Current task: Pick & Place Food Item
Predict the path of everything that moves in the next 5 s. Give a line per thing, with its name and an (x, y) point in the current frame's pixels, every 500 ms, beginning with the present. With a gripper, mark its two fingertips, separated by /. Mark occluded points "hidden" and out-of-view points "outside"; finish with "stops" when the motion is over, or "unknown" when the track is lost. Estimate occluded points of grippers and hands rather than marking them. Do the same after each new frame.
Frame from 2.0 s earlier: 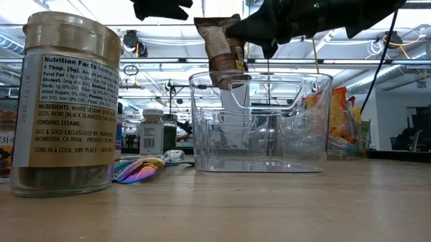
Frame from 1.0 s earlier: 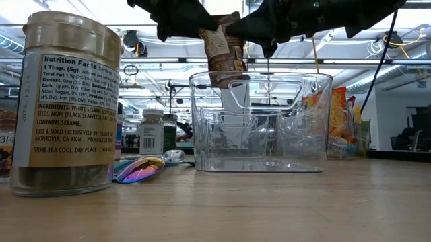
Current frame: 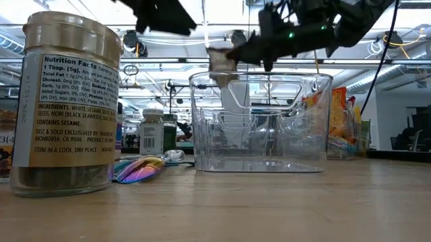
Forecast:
brown snack packet: (223, 67) (220, 51) (217, 35) (215, 38) (213, 47) (213, 49) (222, 51) (235, 77) (242, 111) (244, 130) (244, 134)
robot's left gripper: (192, 34)/(197, 29) (205, 31)/(207, 21) (215, 37)/(216, 34) (210, 50)/(210, 49) (209, 55)/(209, 54) (209, 56)/(209, 55) (192, 42)/(195, 31) (176, 35)/(179, 20) (174, 38)/(179, 28) stops
robot's right gripper: (227, 56)/(227, 56) (222, 5)/(222, 5) (221, 11)/(221, 11) outside/(237, 9) (217, 12)/(217, 24) (217, 36)/(217, 39) (228, 41)/(228, 41) (235, 69)/(235, 69) (246, 102)/(246, 102) (247, 124)/(247, 124) (247, 121)/(249, 120)

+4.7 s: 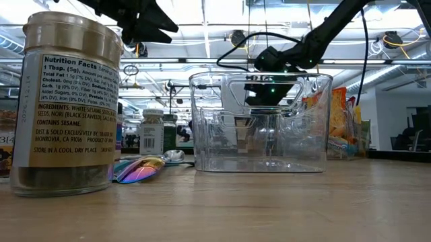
green herb jar: (168, 132) (168, 132) (168, 132) (168, 132) (168, 132) (168, 128) (171, 125) (188, 126) (205, 126) (215, 127) (215, 128)
robot's left gripper: (173, 39)/(179, 29) (173, 39)/(179, 29) (164, 58)/(173, 50) (171, 94)/(181, 89) (166, 115)/(178, 112) (165, 119)/(173, 118) (171, 92)/(179, 90) (194, 67)/(202, 62) (206, 88)/(214, 85) (207, 106)/(215, 103) (213, 102)/(219, 99)
robot's right gripper: (247, 125)/(247, 125) (245, 103)/(250, 103) (250, 52)/(253, 56) (259, 35)/(259, 42) (263, 32)/(262, 39) (263, 32)/(262, 39) (263, 33)/(262, 40) (263, 32)/(262, 39) (263, 34)/(263, 41) stops

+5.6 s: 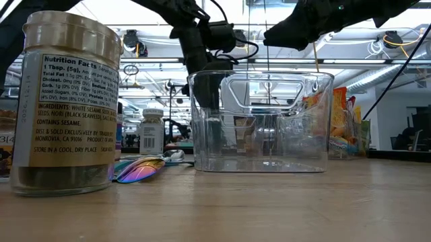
purple-label spice jar: (112, 131) (112, 131) (112, 131) (112, 131) (112, 131) (112, 131) (112, 131) (112, 131) (124, 109) (148, 65) (174, 76)
robot's left gripper: (208, 113)/(214, 111) (211, 112)/(223, 107) (194, 56)/(200, 45) (145, 70)/(149, 59) (98, 105)/(98, 92) (96, 137)/(94, 131) (110, 133)/(108, 131) (112, 143)/(111, 144) (127, 124)/(128, 122) (155, 73)/(156, 69) (174, 93)/(176, 91)
robot's right gripper: (264, 36)/(263, 43) (264, 36)/(263, 43) (266, 41)/(265, 48) (267, 43)/(266, 50) (266, 42)/(265, 49) (265, 39)/(265, 46) (265, 39)/(265, 46) (265, 39)/(265, 46) (265, 38)/(264, 45) (258, 13)/(258, 24) (213, 1)/(216, 16)

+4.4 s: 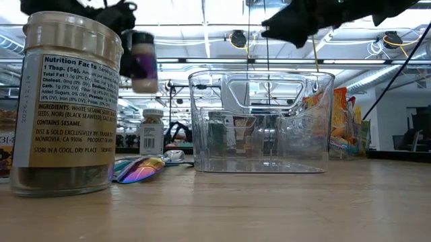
purple-label spice jar: (143, 63) (169, 74) (176, 79) (177, 79) (193, 74) (208, 81) (216, 111) (221, 130) (222, 132) stops
robot's left gripper: (148, 77)/(149, 74) (172, 91)/(173, 88) (177, 95)/(178, 93) (177, 95)/(179, 93) (176, 88)/(179, 81) (170, 60)/(172, 47) (174, 71)/(178, 61) (174, 72)/(179, 63) (174, 73)/(179, 63) (149, 85)/(154, 83) (118, 120)/(131, 120)
robot's right gripper: (261, 24)/(261, 34) outside/(228, 14) (181, 39)/(184, 51) (173, 58)/(178, 66) (179, 56)/(182, 63) (208, 46)/(213, 51) (218, 94)/(224, 95) (212, 120)/(218, 120) (209, 114)/(220, 115) (214, 62)/(225, 69) (232, 31)/(240, 41)

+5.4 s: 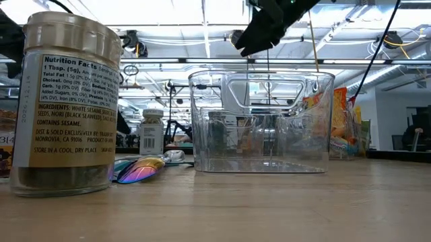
white-label spice jar: (152, 132) (152, 132) (154, 133) (159, 133) (155, 106) (175, 71) (192, 60) (198, 63) (206, 80) (215, 105) (227, 130)
robot's left gripper: (123, 133)/(134, 131) (146, 140)/(152, 143) (164, 148)/(169, 155) (166, 151)/(170, 155) (159, 121)/(163, 119) (181, 91)/(183, 87) (209, 87)/(209, 84) (207, 90)/(208, 88) (194, 72)/(193, 63) (195, 63)/(195, 56) (194, 64)/(194, 57)
robot's right gripper: (236, 48)/(242, 55) (233, 44)/(239, 52) (233, 44)/(239, 52) (233, 44)/(239, 53) (225, 29)/(229, 45) (213, 11)/(216, 31) (194, 24)/(198, 46) (197, 35)/(199, 46) (220, 17)/(220, 30) (228, 69)/(233, 73) (215, 112)/(220, 114)

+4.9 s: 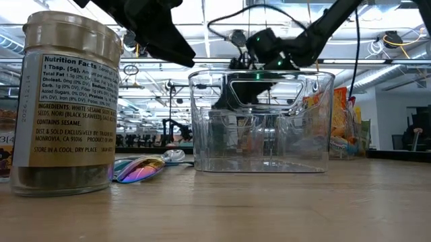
iridescent spoon: (138, 170) (138, 170) (138, 170) (138, 170) (138, 170) (138, 170) (138, 170) (138, 170) (152, 171) (170, 173) (172, 173)
robot's left gripper: (195, 64)/(194, 57) (194, 64)/(194, 57) (194, 65)/(194, 57) (171, 32)/(166, 22) (154, 41)/(151, 25) (155, 45)/(153, 29) (99, 70)/(64, 52) (23, 130)/outside (40, 159)/outside (47, 158)/outside (68, 145)/outside
robot's right gripper: (214, 107)/(220, 109) (212, 115)/(221, 117) (220, 79)/(230, 86) (284, 30)/(285, 44) outside/(297, 7) outside outside/(291, 2) stops

